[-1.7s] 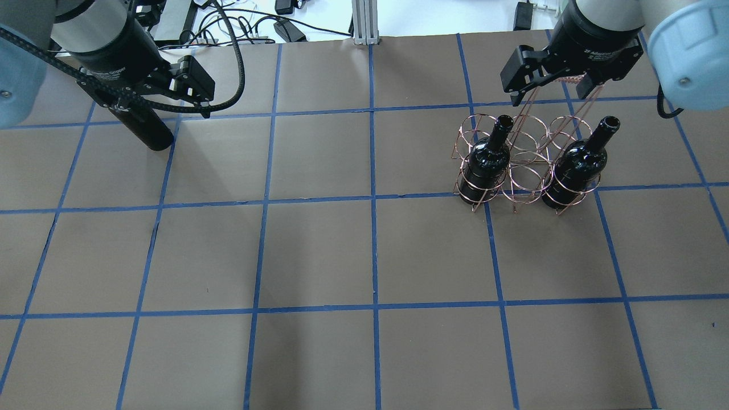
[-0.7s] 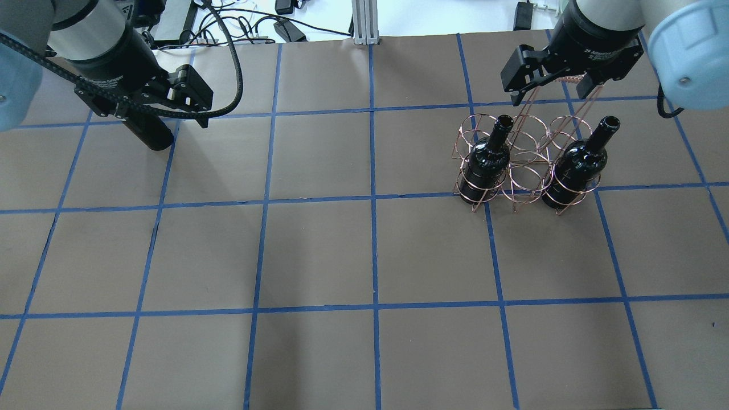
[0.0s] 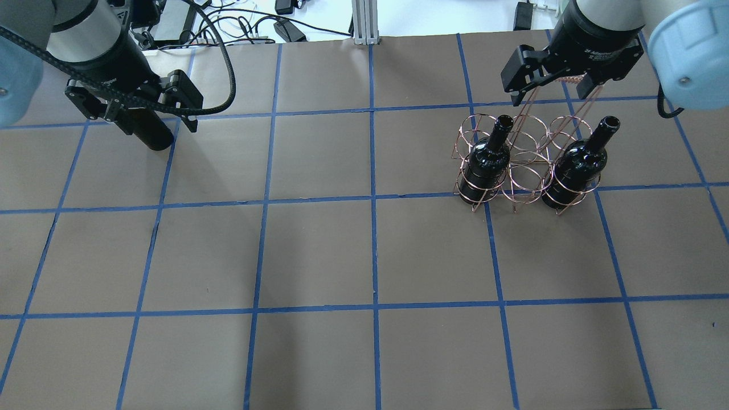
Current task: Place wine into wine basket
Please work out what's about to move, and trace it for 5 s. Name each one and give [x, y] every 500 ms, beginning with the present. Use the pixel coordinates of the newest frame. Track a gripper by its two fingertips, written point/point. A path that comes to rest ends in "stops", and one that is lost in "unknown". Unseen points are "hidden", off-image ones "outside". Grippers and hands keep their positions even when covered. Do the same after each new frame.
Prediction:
dark wine bottle: [136, 113] [136, 113] [136, 113] [136, 113] [136, 113] [136, 113] [136, 113] [136, 113] [133, 112] [142, 113] [223, 137]
robot's left gripper: [134, 130]/[193, 127] [112, 124]/[168, 120] [62, 97]/[115, 97] [50, 73]/[98, 77] [64, 68]/[108, 72] [81, 72]/[121, 74] [90, 79]/[123, 80] [100, 82]/[119, 83] [98, 81]/[112, 82] [118, 75]/[134, 76] [195, 103]/[212, 102]

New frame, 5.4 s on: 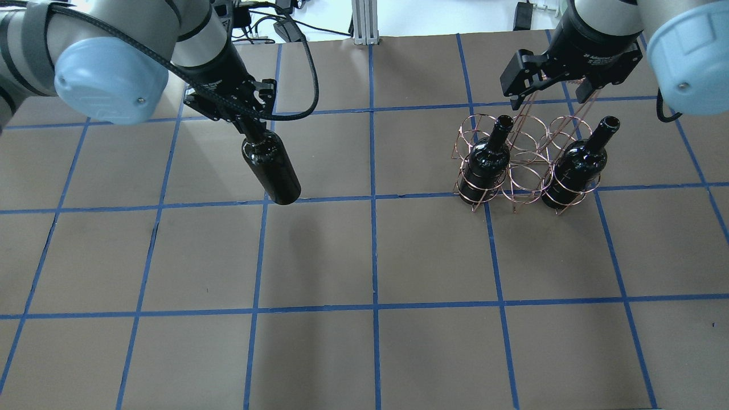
dark wine bottle: [269, 162] [295, 173] [321, 185] [338, 189] [345, 188] stops
robot's left gripper: [243, 128]/[261, 127] [289, 150]/[307, 148] [316, 164]/[334, 163] [323, 166]/[340, 165] [329, 164]/[346, 164] [323, 164]/[360, 162] [288, 115]/[341, 108] [193, 76]/[247, 69] [132, 73]/[185, 68] [112, 81]/[168, 76] [95, 103]/[154, 100]
robot's right gripper: [516, 105]/[578, 99] [516, 105]/[578, 99] [516, 105]/[578, 99] [516, 105]/[578, 99] [516, 105]/[578, 99] [517, 103]/[578, 97] [504, 91]/[567, 88] [437, 112]/[500, 109] [340, 134]/[397, 138] [314, 143]/[365, 147] [333, 157]/[381, 156]

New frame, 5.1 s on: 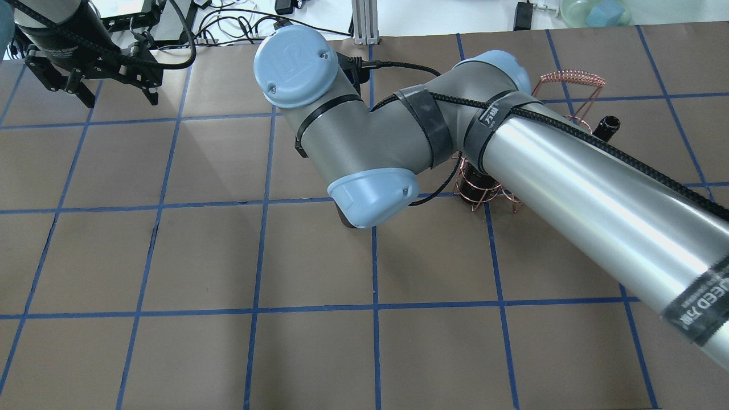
dark wine bottle: [350, 190] [350, 190] [361, 191] [374, 191] [386, 191] [464, 181] [514, 158] [552, 135] [555, 135] [550, 139] [548, 140]
robot's left gripper: [94, 105]/[153, 102] [98, 108]/[157, 106] [100, 113]/[158, 111] [101, 114]/[159, 112] [101, 115]/[159, 113] [129, 111]/[186, 111] [178, 111]/[235, 113] [183, 127]/[239, 127] [169, 142]/[227, 144] [169, 146]/[226, 148] [172, 151]/[229, 153]
robot's right gripper: [333, 158]/[381, 157] [327, 160]/[370, 161] [335, 163]/[362, 164] [336, 164]/[353, 164] [372, 156]/[392, 156] [460, 137]/[484, 137] [544, 107]/[570, 107] [571, 89]/[596, 90] [569, 91]/[593, 90] [560, 96]/[582, 94] [557, 97]/[578, 94]

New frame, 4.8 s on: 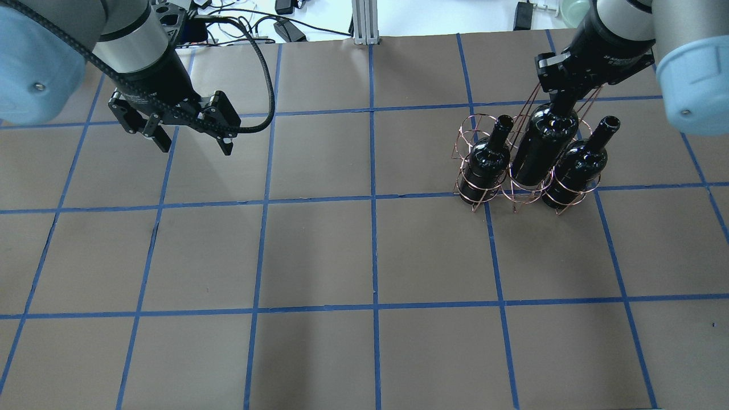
dark wine bottle: [546, 140] [553, 139] [547, 140] [543, 139] [541, 145] [538, 153] [534, 161] stops
robot's right gripper: [555, 97]/[577, 94] [563, 97]/[584, 94] [557, 98]/[578, 95] [554, 97]/[574, 94] [550, 104]/[570, 101] [546, 115]/[565, 112] [540, 125]/[558, 122] [537, 130]/[555, 126] [535, 129]/[556, 126] [532, 103]/[586, 94] [513, 111]/[579, 106]

